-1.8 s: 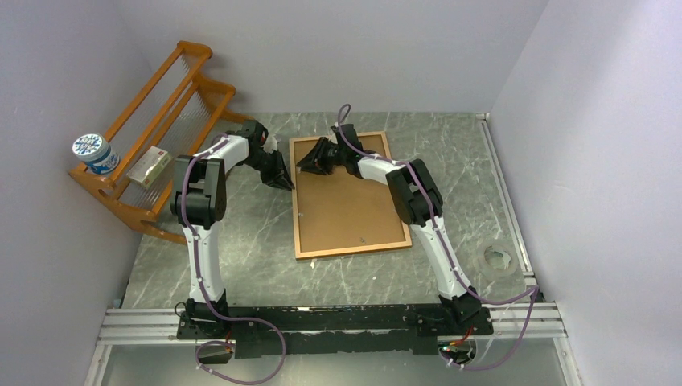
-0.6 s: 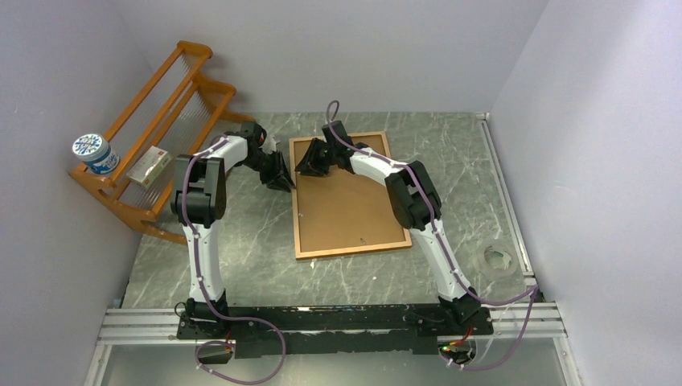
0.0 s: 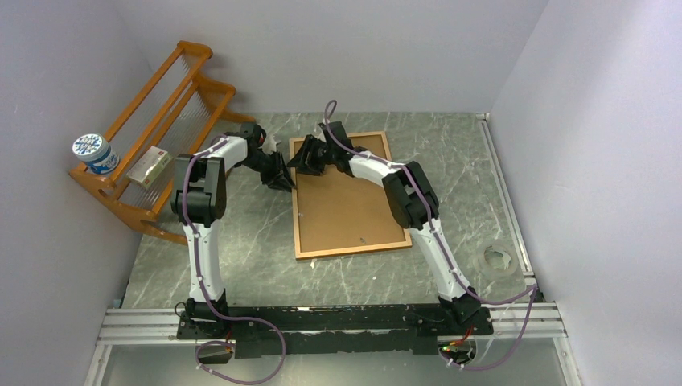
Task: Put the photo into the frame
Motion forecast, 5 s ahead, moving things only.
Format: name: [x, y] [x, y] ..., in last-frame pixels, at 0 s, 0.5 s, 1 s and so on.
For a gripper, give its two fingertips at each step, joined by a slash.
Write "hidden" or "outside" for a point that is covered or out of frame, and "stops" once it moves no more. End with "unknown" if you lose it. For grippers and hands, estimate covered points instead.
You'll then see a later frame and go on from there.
robot's right gripper: [290, 166]/[298, 171] [298, 168]/[306, 173] [296, 163]/[305, 168] [296, 166]/[302, 170] [295, 165]/[301, 171] [295, 165]/[300, 170] [295, 168]/[298, 171] [315, 154]/[324, 160] [331, 142]/[351, 140] [322, 151]/[344, 145] [331, 145]/[349, 139]

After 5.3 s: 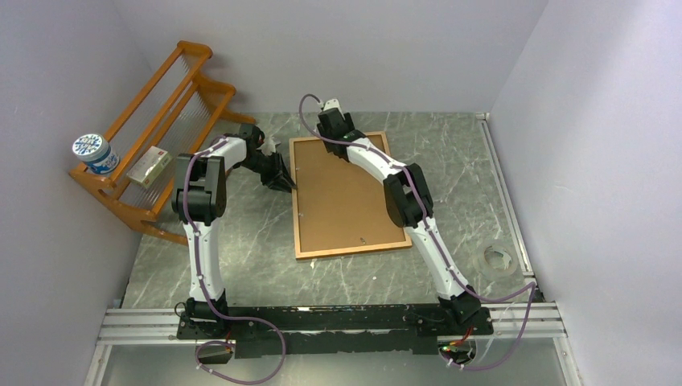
robot's left gripper: [293, 191]/[296, 189] [294, 191]/[296, 189] [294, 191]/[296, 189] [294, 191]/[296, 189] [294, 191]/[296, 189] [294, 191]/[297, 189] [294, 191]/[297, 189] [292, 194]/[299, 190] [292, 210]/[300, 204] stops
robot's right gripper: [337, 143]/[353, 138] [337, 142]/[359, 136] [335, 141]/[348, 144] [321, 144]/[336, 151] [320, 136]/[334, 145] [320, 132]/[333, 141] [321, 132]/[334, 142] [351, 149]/[371, 158] [361, 215]/[379, 220] [349, 228]/[364, 230] [351, 235]/[366, 236]

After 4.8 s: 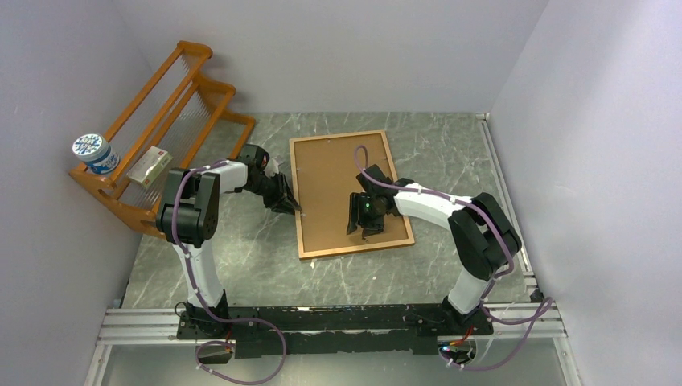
robot's left gripper: [297, 212]/[300, 209] [297, 212]/[300, 209] [297, 212]/[301, 209] [297, 212]/[301, 209] [297, 212]/[301, 209] [297, 212]/[301, 209] [297, 212]/[301, 209] [297, 212]/[301, 209] [297, 212]/[301, 209] [274, 203]/[281, 200] [256, 218]/[267, 211]
robot's right gripper: [348, 233]/[362, 234] [350, 231]/[366, 232] [347, 236]/[363, 236] [348, 242]/[364, 242] [347, 239]/[365, 239] [348, 229]/[368, 228] [353, 239]/[372, 238] [352, 241]/[371, 240] [352, 232]/[372, 231] [316, 200]/[336, 197] [287, 194]/[305, 190]

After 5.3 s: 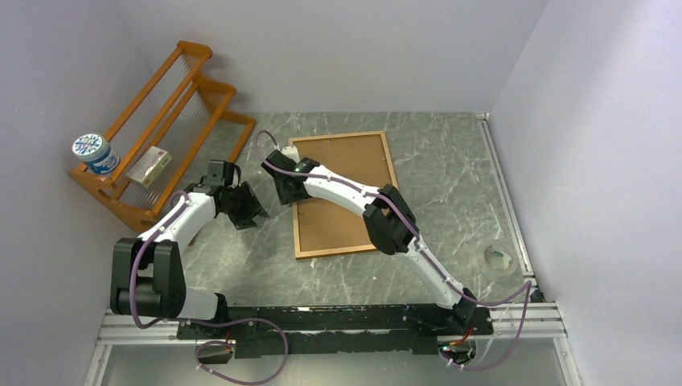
wooden picture frame: [345, 192] [344, 189] [343, 187] [341, 185] [335, 180] [307, 165] [277, 151] [270, 147] [278, 149] [285, 152] [297, 160]
robot's left gripper: [257, 223]/[268, 215] [264, 226]/[277, 214] [283, 227]/[294, 213] [301, 215]/[304, 210] [297, 201]/[300, 198] [271, 166]/[276, 164] [250, 146]/[256, 146] [247, 141]/[253, 142] [260, 143]/[266, 145] [266, 146]/[273, 148] [273, 149]/[291, 156]
robot's right gripper: [290, 200]/[303, 197] [297, 201]/[299, 201] [296, 197]/[297, 196] [293, 186]/[294, 186] [295, 162]/[320, 167] [351, 129]/[373, 142] [351, 132]/[376, 147] [334, 126]/[356, 143] [309, 120]/[330, 138] [288, 110]/[309, 130] [289, 112]/[309, 129]

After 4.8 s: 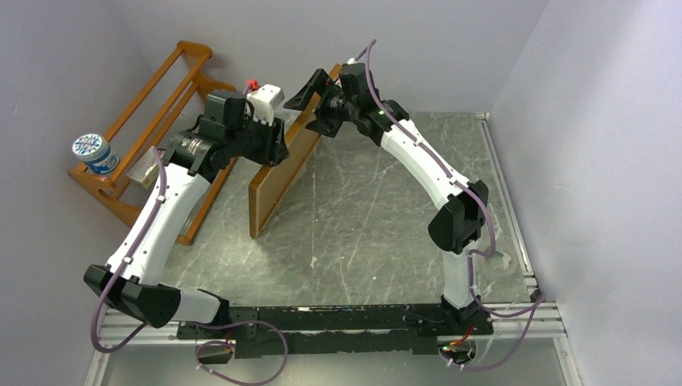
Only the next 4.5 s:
wooden picture frame: [291, 155] [311, 170] [326, 184] [330, 189] [338, 192] stops
robot's left gripper: [274, 148]/[288, 153] [276, 143]/[296, 152] [278, 158]/[299, 158] [267, 184]/[290, 180] [267, 190]/[286, 184] [277, 196]/[292, 191] [287, 202]/[299, 197] [256, 196]/[277, 190] [216, 183]/[247, 176] [176, 201]/[212, 190]
robot's right gripper: [286, 106]/[307, 126] [310, 134]/[325, 144] [354, 175]/[364, 185] [367, 184]/[376, 195] [372, 190]/[383, 203] [382, 184]/[398, 199] [383, 173]/[395, 186] [400, 163]/[420, 178] [452, 170]/[479, 194] [488, 176]/[516, 204]

